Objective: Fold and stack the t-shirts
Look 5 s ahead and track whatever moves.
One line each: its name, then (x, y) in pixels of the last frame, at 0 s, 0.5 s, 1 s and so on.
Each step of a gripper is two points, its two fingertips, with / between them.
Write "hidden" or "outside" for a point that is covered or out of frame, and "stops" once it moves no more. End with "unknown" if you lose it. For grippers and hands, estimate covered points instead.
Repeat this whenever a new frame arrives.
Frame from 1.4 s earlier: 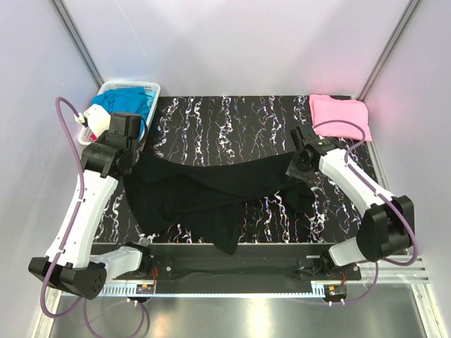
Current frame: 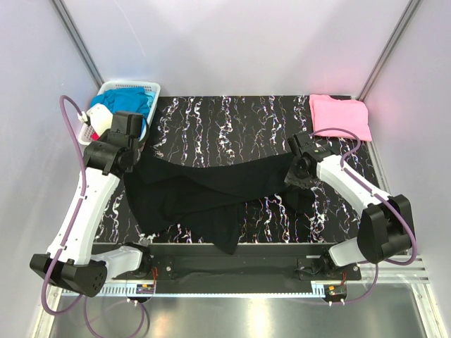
black t-shirt: (211, 193) (211, 192) (210, 192) (212, 192) (215, 189) (212, 175) (209, 175) (211, 207) (208, 204) (208, 202) (208, 200)
left gripper: (138, 154)/(136, 156) (131, 151)/(129, 154) (123, 149)/(121, 152) (108, 147)/(107, 150) (83, 135)/(82, 138) (61, 108)/(60, 111) (45, 97)/(44, 100) (34, 116)/(33, 119) (99, 60)/(97, 64) (70, 88)/(69, 92) (42, 116)/(40, 120)
right gripper: (285, 181)/(299, 187) (298, 171)/(307, 175) (310, 161)/(314, 164) (330, 149)/(332, 152) (354, 135)/(355, 138) (361, 107)/(362, 111) (365, 82)/(367, 85) (366, 102)/(367, 105) (344, 104)/(346, 108) (358, 111)/(359, 114) (371, 117)/(373, 121)

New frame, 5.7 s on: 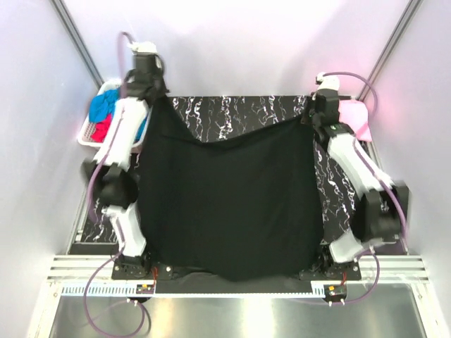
black t-shirt: (229, 197) (243, 148) stops
left gripper: (165, 94)/(163, 96) (189, 96)/(176, 99) (183, 99)/(171, 104) (192, 150)/(179, 158) (190, 186)/(176, 197) (188, 200)/(169, 214) (188, 200)/(175, 210) (196, 184)/(179, 195) (196, 189)/(179, 199) (196, 207)/(177, 216) (198, 210)/(180, 218)
right gripper: (302, 118)/(304, 122) (296, 95)/(307, 101) (298, 109)/(310, 114) (300, 144)/(313, 151) (293, 180)/(306, 187) (290, 182)/(303, 189) (289, 182)/(302, 189) (286, 182)/(300, 189) (285, 182)/(299, 189) (275, 187)/(289, 193) (268, 192)/(283, 197)

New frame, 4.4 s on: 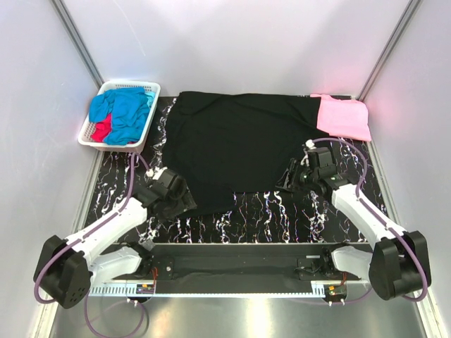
left gripper: (196, 206)/(177, 216) (198, 209)/(180, 218) (199, 211)/(182, 218) (198, 205)/(180, 214) (193, 208)/(174, 217) (191, 209)/(178, 217) (193, 204)/(187, 210) (206, 183)/(196, 189) (210, 176)/(195, 182) (205, 180)/(186, 187) (199, 185)/(179, 195)
right gripper: (276, 187)/(290, 192) (269, 192)/(284, 196) (264, 196)/(278, 199) stops

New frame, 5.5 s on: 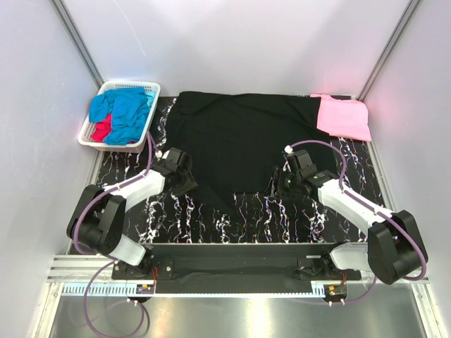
left gripper: (197, 185)/(178, 195) (196, 187)/(178, 196) (195, 188)/(178, 197) (194, 189)/(178, 198) (193, 189)/(179, 197) (193, 189)/(186, 195) (188, 191)/(185, 195) (179, 197)/(176, 201) (172, 207)/(169, 211) (167, 212)/(164, 216) (166, 212)/(163, 215)
right gripper: (265, 195)/(278, 199) (265, 195)/(278, 199) (265, 195)/(278, 199) (265, 195)/(278, 199) (265, 195)/(279, 199) (266, 195)/(279, 199) (272, 192)/(286, 197) (281, 186)/(296, 192) (305, 176)/(322, 187) (320, 179)/(336, 193) (322, 185)/(337, 199)

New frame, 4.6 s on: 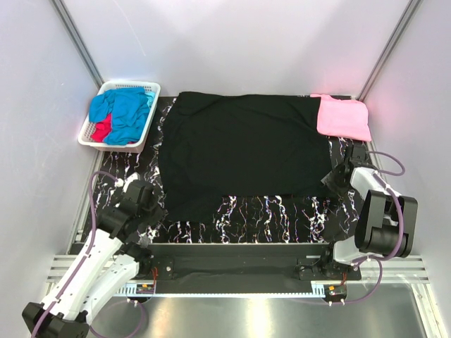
black t-shirt: (240, 150) (240, 150) (240, 150) (240, 150) (240, 150) (240, 152) (238, 155) (236, 159) (233, 164) (232, 167) (232, 162)
left gripper: (166, 213)/(163, 217) (166, 211)/(163, 215) (166, 209)/(163, 212) (165, 208)/(162, 211) (165, 208)/(162, 211) (163, 208)/(160, 212) (160, 209)/(157, 212) (154, 209)/(152, 213) (147, 211)/(144, 215) (146, 207)/(143, 210) (156, 187)/(153, 191)
right gripper: (322, 181)/(338, 195) (322, 186)/(336, 200) (324, 183)/(338, 198) (324, 181)/(337, 196) (326, 183)/(331, 190) (327, 185)/(330, 189) (329, 187)/(332, 191) (330, 190)/(332, 194) (330, 195)/(332, 199) (329, 193)/(331, 196) (327, 178)/(329, 181)

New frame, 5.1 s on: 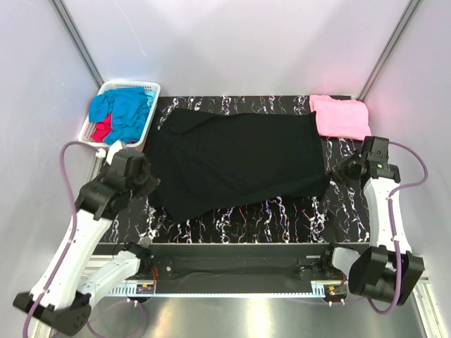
black t-shirt: (232, 160) (234, 156) (236, 153) (236, 152) (235, 151) (235, 151) (235, 151) (235, 151) (236, 152) (237, 155) (241, 167)
left gripper: (160, 180)/(157, 184) (160, 163)/(157, 167) (160, 148)/(157, 153) (165, 143)/(160, 149) (170, 137)/(163, 144) (173, 129)/(156, 144) (177, 148)/(156, 164) (185, 169)/(158, 186) (184, 174)/(159, 190) (179, 179)/(154, 194) (175, 189)/(152, 205)
right gripper: (327, 172)/(329, 175) (323, 163)/(326, 166) (320, 154)/(322, 157) (315, 148)/(317, 151) (310, 142)/(313, 145) (307, 141)/(317, 147) (306, 156)/(318, 163) (301, 175)/(316, 183) (305, 173)/(319, 182) (308, 174)/(322, 184) (311, 189)/(325, 199)

